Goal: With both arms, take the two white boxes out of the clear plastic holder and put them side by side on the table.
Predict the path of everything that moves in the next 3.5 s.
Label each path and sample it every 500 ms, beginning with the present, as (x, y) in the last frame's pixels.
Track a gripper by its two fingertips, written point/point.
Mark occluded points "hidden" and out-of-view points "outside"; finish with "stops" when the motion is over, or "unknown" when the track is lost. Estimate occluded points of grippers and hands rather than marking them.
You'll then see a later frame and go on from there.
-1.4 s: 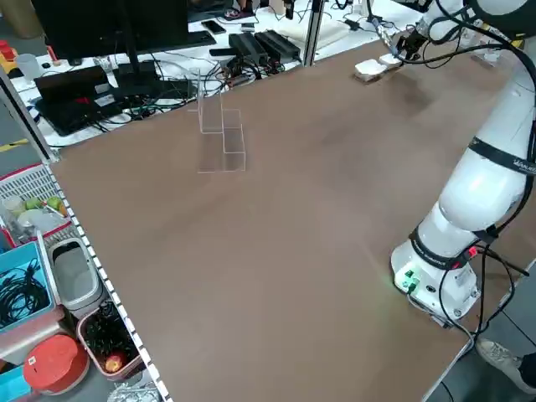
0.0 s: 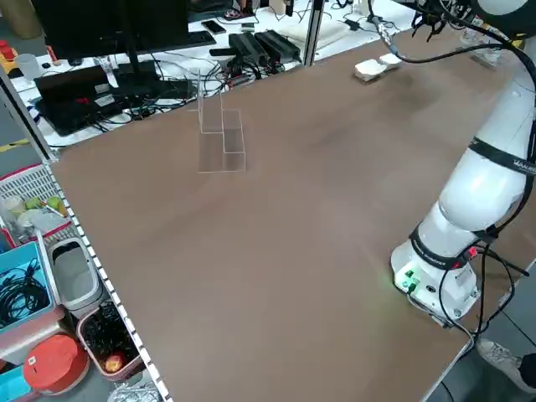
black robot gripper: (413, 36)/(428, 41) (421, 32)/(436, 34) (425, 29)/(441, 29) outside outside outside outside outside

